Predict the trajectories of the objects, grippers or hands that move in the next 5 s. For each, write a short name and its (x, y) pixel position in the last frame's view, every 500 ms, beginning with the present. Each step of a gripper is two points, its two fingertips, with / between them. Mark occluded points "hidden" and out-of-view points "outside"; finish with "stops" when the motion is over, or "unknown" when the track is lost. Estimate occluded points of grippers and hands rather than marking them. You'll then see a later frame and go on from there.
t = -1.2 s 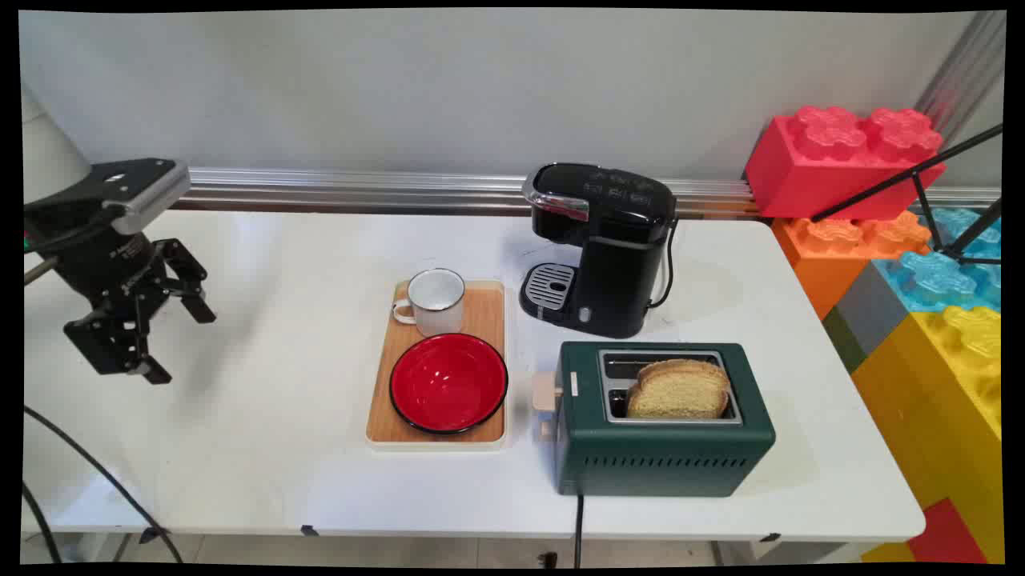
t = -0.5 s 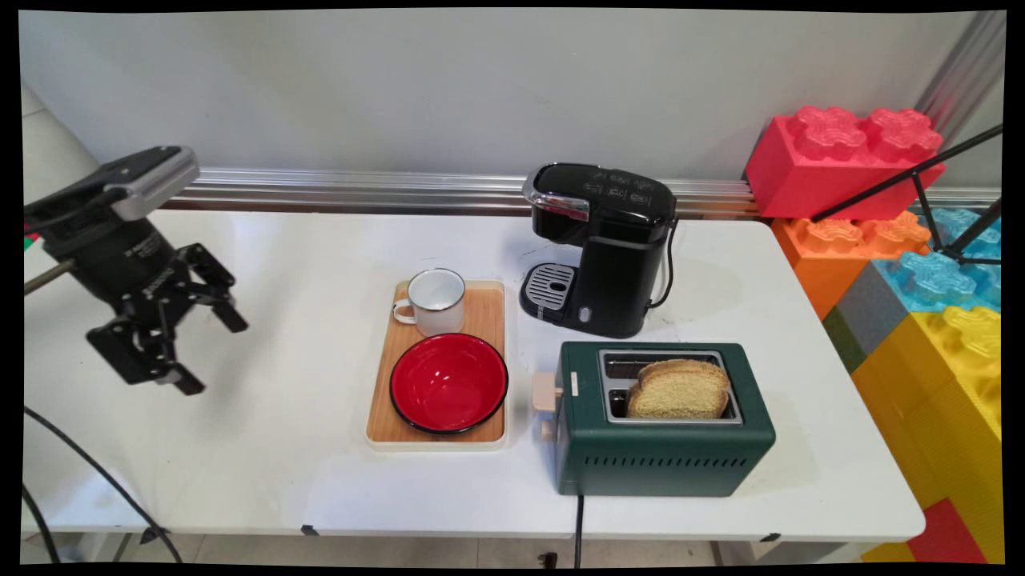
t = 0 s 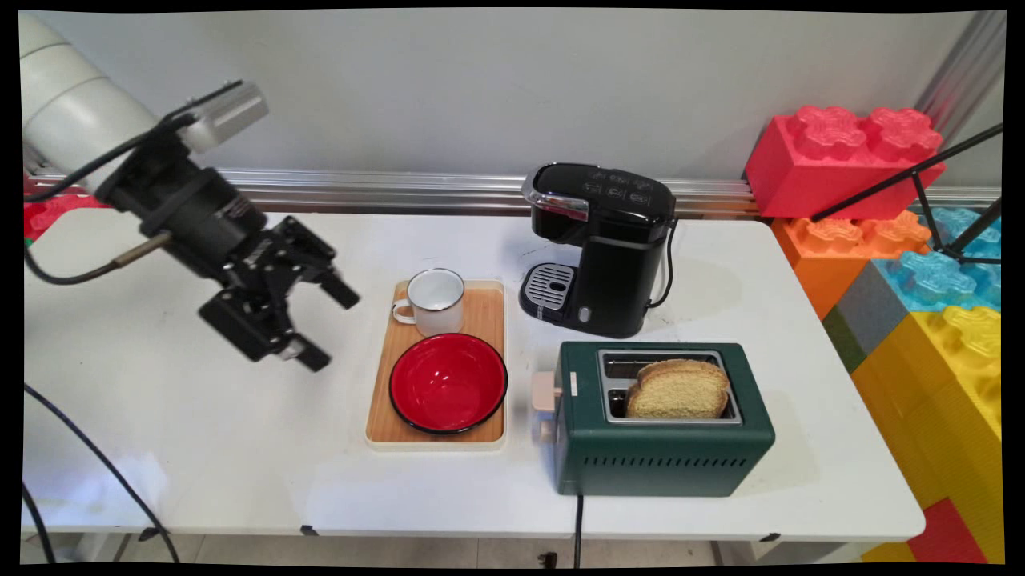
beige toaster lever: (544, 390) (544, 390) (544, 390) (544, 390) (544, 390) (544, 390) (544, 391) (544, 393) (543, 398) (543, 404) (542, 411)
black robot gripper: (323, 363)/(354, 301) (370, 353)/(397, 297) (403, 346)/(421, 309) (439, 343)/(446, 333) (487, 360)/(493, 352) (521, 382)/(527, 374) (535, 390)/(540, 382) (540, 392)/(544, 384) (539, 397)/(543, 389) (539, 403)/(544, 395) (541, 410)/(546, 402)

